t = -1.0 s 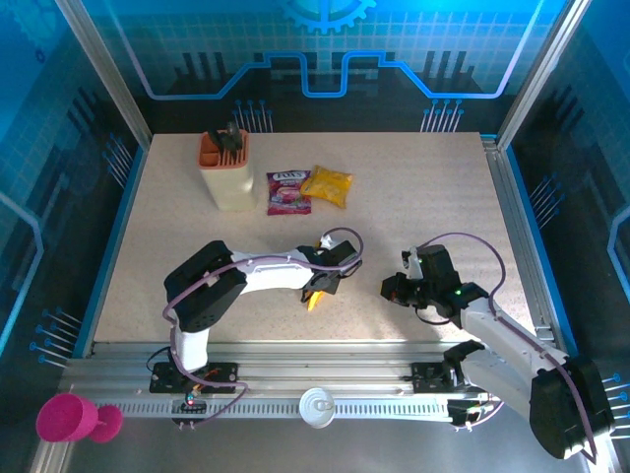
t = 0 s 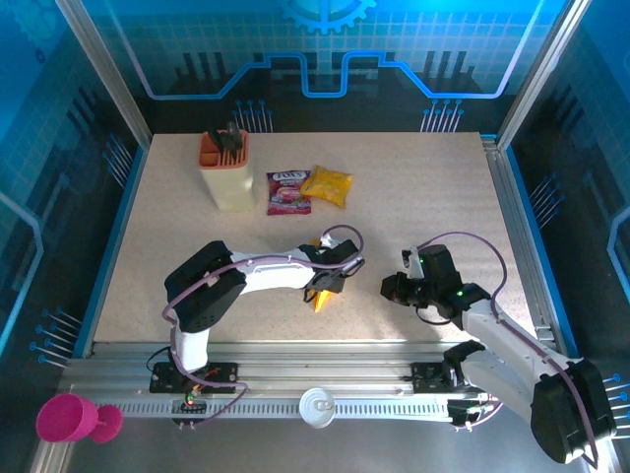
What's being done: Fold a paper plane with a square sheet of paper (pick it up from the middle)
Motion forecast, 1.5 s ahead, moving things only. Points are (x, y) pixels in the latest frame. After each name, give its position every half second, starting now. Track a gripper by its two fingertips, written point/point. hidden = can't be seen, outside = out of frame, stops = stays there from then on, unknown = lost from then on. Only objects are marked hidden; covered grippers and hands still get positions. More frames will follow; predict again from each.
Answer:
robot's left gripper: (312, 271)/(333, 278) (317, 266)/(339, 274) (290, 216)/(328, 223) (173, 233)/(208, 221)
robot's right gripper: (380, 288)/(381, 288) (380, 288)/(381, 288) (388, 242)/(416, 253) (427, 232)/(461, 238)

